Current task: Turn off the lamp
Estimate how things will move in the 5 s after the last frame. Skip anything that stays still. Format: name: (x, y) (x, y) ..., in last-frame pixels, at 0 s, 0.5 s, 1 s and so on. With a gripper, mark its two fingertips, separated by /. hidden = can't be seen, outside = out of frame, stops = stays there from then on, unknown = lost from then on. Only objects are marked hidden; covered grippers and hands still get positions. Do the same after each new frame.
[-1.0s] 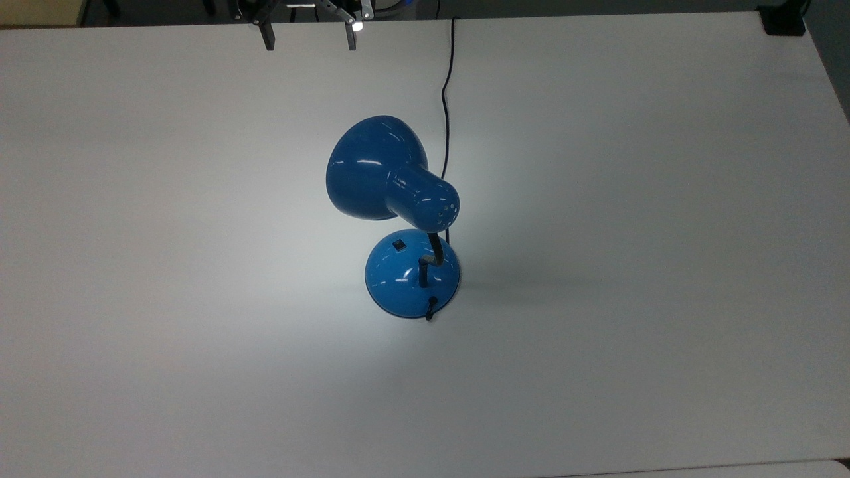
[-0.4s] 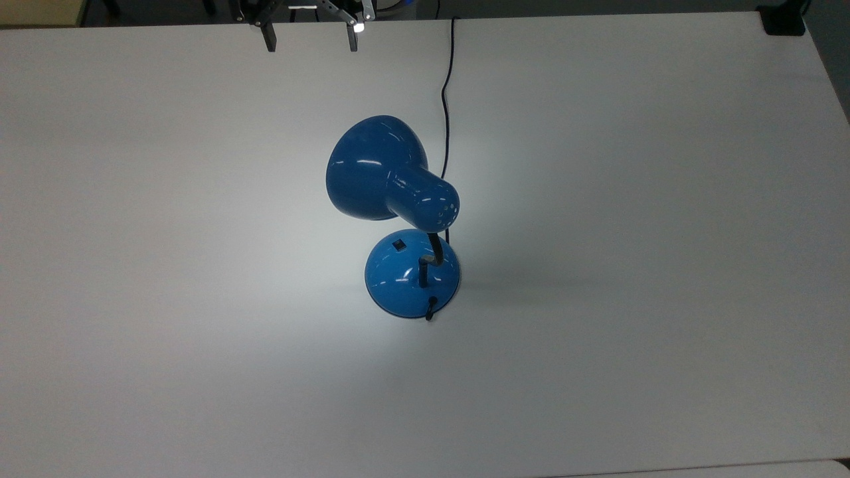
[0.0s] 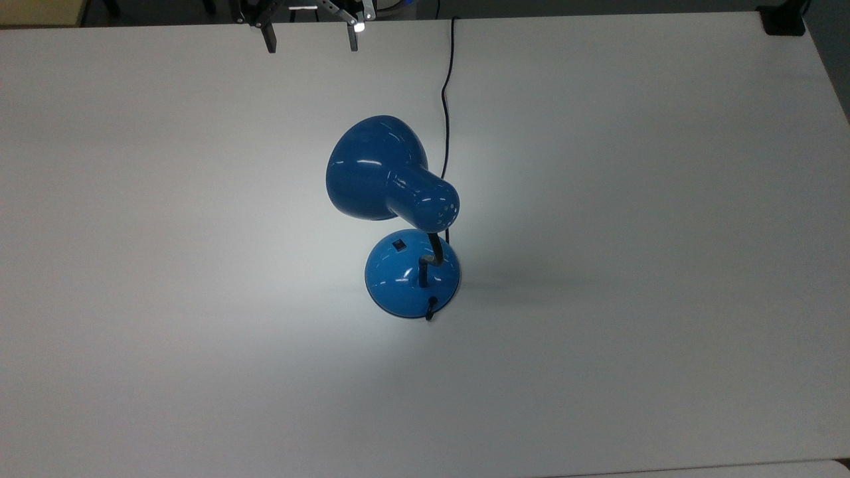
gripper: (277, 50)/(350, 46) (276, 88)/(343, 73) (329, 154)/(357, 148) (378, 212)/(378, 212) (390, 235)/(390, 235) (395, 246)/(396, 246) (396, 248)/(397, 248) (396, 248)/(397, 248) (399, 248)/(399, 248) (405, 248)/(405, 248) (410, 247)/(410, 247)

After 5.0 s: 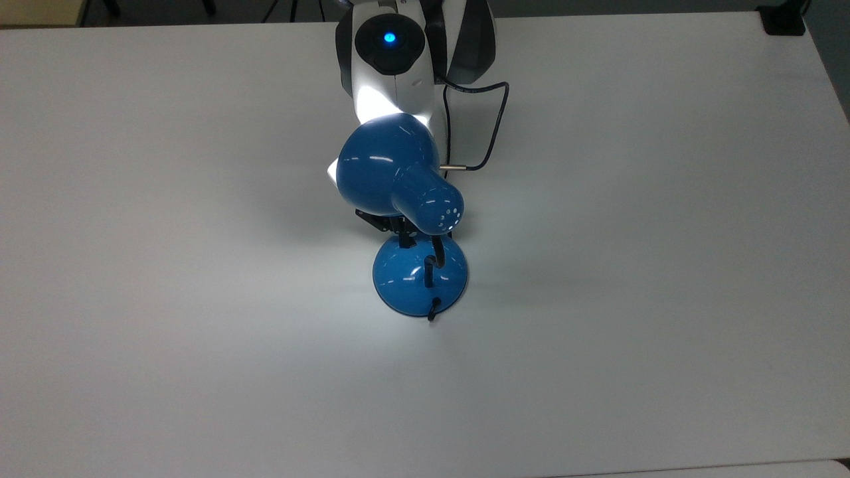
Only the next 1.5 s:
gripper: (410, 247)/(410, 247) (408, 242)/(409, 242) (400, 221)/(401, 221) (358, 130)/(379, 129)

